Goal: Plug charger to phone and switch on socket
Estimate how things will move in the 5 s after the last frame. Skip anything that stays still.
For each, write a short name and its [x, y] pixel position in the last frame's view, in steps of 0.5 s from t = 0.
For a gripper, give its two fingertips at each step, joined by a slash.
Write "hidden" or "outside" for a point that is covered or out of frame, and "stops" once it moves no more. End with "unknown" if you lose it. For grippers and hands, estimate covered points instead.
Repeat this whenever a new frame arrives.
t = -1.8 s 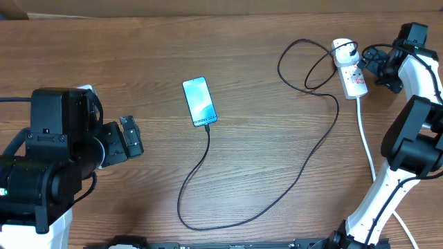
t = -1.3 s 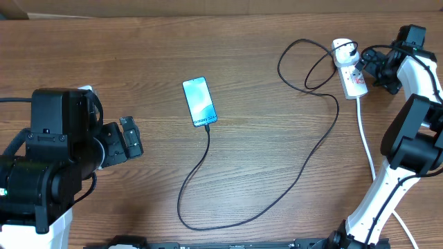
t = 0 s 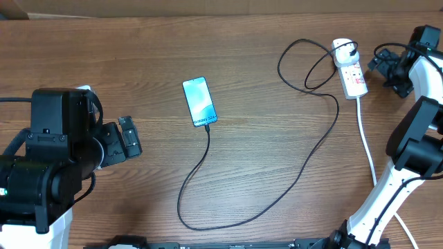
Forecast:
robot's right gripper: [373, 66]/[396, 86] [364, 64]/[387, 83] [361, 65]/[383, 84] [360, 66]/[382, 85] [359, 67]/[381, 85] [358, 67]/[381, 85] [356, 67]/[379, 84] [355, 73]/[378, 91] [398, 58]/[425, 87] [369, 95]/[406, 117] [356, 143]/[394, 164]

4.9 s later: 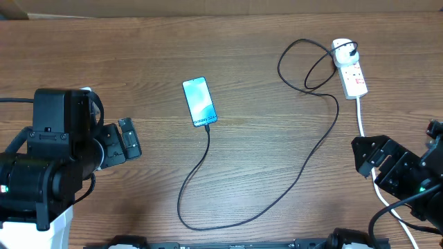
robot's right gripper: [356, 143]/[394, 164] [356, 143]/[394, 164] [347, 130]/[384, 146] [314, 138]/[349, 133] [304, 145]/[337, 135] [306, 143]/[342, 131] [307, 141]/[344, 130] [304, 145]/[341, 135] [314, 141]/[351, 137] stops

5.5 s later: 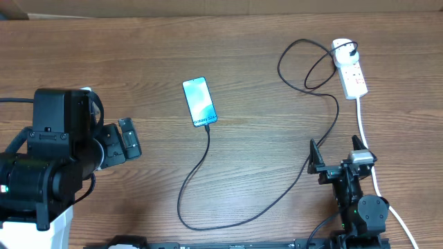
robot's left gripper: [85, 149]/[132, 135] [87, 149]/[133, 135] [106, 140]/[148, 131] [110, 152]/[150, 147] [118, 149]/[156, 147] [120, 145]/[157, 145] [118, 137]/[155, 140] [112, 138]/[150, 138] [100, 151]/[138, 143] [100, 151]/[138, 144] [105, 149]/[143, 144]

